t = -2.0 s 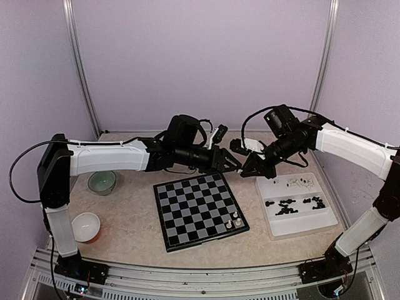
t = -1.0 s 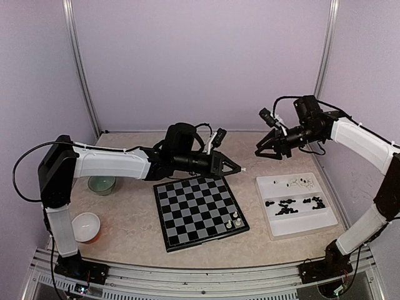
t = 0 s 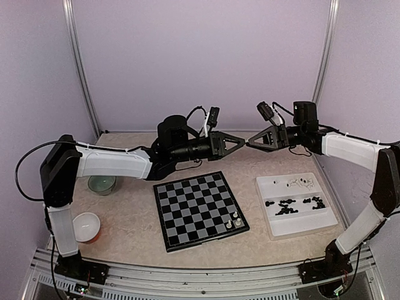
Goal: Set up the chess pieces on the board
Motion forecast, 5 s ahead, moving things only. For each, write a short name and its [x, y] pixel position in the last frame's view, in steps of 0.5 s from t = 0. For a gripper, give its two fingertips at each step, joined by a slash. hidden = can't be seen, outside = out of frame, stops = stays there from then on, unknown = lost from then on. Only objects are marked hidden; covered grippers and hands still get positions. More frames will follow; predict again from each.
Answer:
white chess rook: [246, 141] [246, 141] [229, 148] [203, 188] [184, 222] [173, 241] stops
robot's left gripper: [242, 143]/[243, 142] [243, 143]/[244, 142] [216, 148]/[223, 146] [170, 135]/[179, 132] [162, 142]/[172, 140] [156, 144]/[166, 142] [156, 146]/[166, 144] [157, 147]/[166, 145] [165, 151]/[174, 149] [200, 147]/[209, 147] [211, 152]/[220, 152]
robot's right gripper: [250, 142]/[247, 144] [248, 142]/[247, 142] [240, 137]/[240, 136] [205, 193]/[205, 191] [184, 225]/[183, 222] [176, 241]/[176, 239] [177, 240]/[176, 238] [177, 242]/[174, 233] [210, 191]/[210, 181] [287, 167]/[291, 162] [295, 186]/[297, 184]

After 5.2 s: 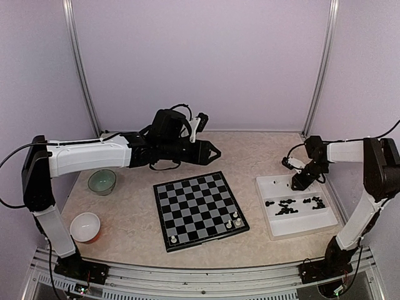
white chess queen: [292, 184] [292, 184] [292, 184] [292, 184] [290, 184] [286, 184] [261, 169] [245, 171] [245, 171] [244, 159] [249, 143]
robot's left gripper: [210, 153]/[220, 154] [211, 155]/[220, 156] [213, 158]/[222, 160] [215, 161]/[224, 162] [215, 162]/[224, 163] [218, 163]/[227, 164] [233, 167]/[240, 166] [241, 170]/[246, 167] [243, 169]/[244, 168] [237, 157]/[239, 156] [243, 133]/[244, 132]
robot's right gripper: [293, 188]/[296, 185] [291, 187]/[295, 183] [292, 186]/[296, 181] [292, 181]/[296, 177] [290, 189]/[294, 184] [288, 191]/[289, 189] [258, 171]/[259, 169] [247, 176]/[247, 173] [247, 175]/[248, 172] [263, 133]/[266, 129] [257, 136]/[253, 138]

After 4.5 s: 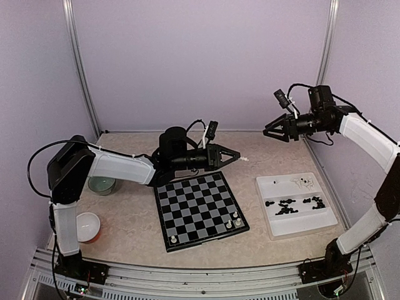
white chess queen: [244, 159] [249, 142] [251, 135] [251, 136] [250, 136] [247, 133] [223, 169] [201, 213] [199, 231] stops
robot's left gripper: [237, 157]/[239, 156] [243, 133]/[244, 132] [246, 136]/[246, 135] [247, 135]/[248, 134] [247, 136]/[248, 135] [230, 149]/[237, 146] [174, 136]/[184, 133] [153, 133]/[164, 131] [145, 136]/[156, 134] stops
robot's right gripper: [263, 133]/[266, 129] [257, 136]/[253, 138] [255, 138]/[252, 139] [253, 138]/[252, 139] [253, 138]/[252, 139] [254, 131]/[254, 131] [225, 166]/[225, 163] [204, 217]/[203, 214] [204, 232]/[203, 229] [206, 232]/[205, 228] [211, 232]/[207, 222]

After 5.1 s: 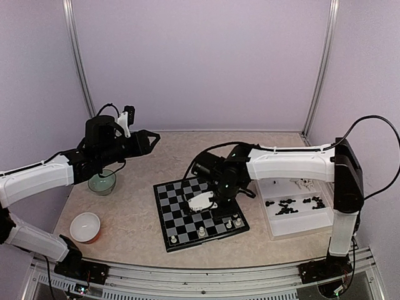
white chess bishop: [299, 183] [299, 183] [299, 183] [299, 183] [297, 182] [280, 177] [250, 170] [242, 167] [243, 170] [244, 161] [251, 150]
robot's left gripper: [148, 139]/[158, 136] [171, 133]/[188, 134] [187, 132]/[203, 135] [199, 140]/[212, 143] [202, 143]/[215, 146] [226, 159]/[236, 160] [235, 167]/[241, 161] [239, 171]/[243, 166] [242, 171]/[244, 169] [239, 162]/[240, 161] [246, 149]/[247, 148]
robot's right gripper: [218, 218]/[215, 209] [285, 172]/[288, 165] [297, 183]/[301, 180] [300, 185]/[303, 183] [298, 187]/[300, 186] [283, 167]/[284, 166] [249, 168]/[249, 166] [245, 171]/[245, 169] [245, 174]/[245, 167] [262, 143]/[263, 141] [257, 147]/[253, 151]

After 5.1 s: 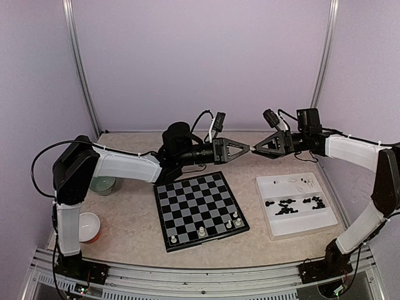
white chess bishop: [252, 148] [252, 144] [248, 132] [228, 175] [219, 204] [219, 221] [220, 228] stops
robot's left gripper: [247, 149]/[248, 148] [250, 147]/[250, 146] [233, 161]/[240, 158] [176, 136]/[187, 132] [163, 141]/[176, 136] [162, 143]/[175, 138] [162, 147]/[175, 142] [163, 147]/[175, 143] [166, 148]/[179, 145] [200, 145]/[212, 146] [208, 151]/[220, 153]
robot's right gripper: [257, 147]/[253, 151] [254, 147]/[253, 148] [252, 134]/[252, 133] [232, 174]/[232, 173] [222, 205]/[221, 203] [222, 222]/[221, 219] [223, 226]/[222, 224] [224, 229]/[222, 223] [233, 194]/[233, 186] [295, 182]/[297, 178] [297, 185]/[299, 181]

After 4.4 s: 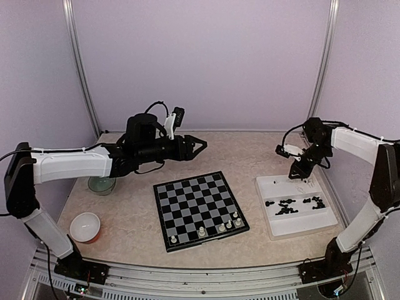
white chess piece: [292, 181] [292, 181] [292, 181] [291, 181] [288, 181] [282, 180] [273, 177] [243, 165] [238, 169] [239, 169] [236, 165]
robot's left gripper: [194, 144]/[206, 144] [208, 150]/[220, 153] [209, 152]/[221, 155] [214, 156]/[226, 158] [215, 156]/[227, 159] [216, 157]/[227, 160] [221, 164]/[232, 166] [231, 169]/[239, 169] [234, 169]/[239, 168] stops
robot's right gripper: [289, 177]/[292, 173] [298, 184]/[300, 179] [295, 183]/[297, 178] [294, 184]/[296, 179] [287, 186]/[290, 182] [283, 185]/[285, 183] [275, 178]/[276, 177] [243, 167]/[243, 166] [238, 175]/[238, 173] stops

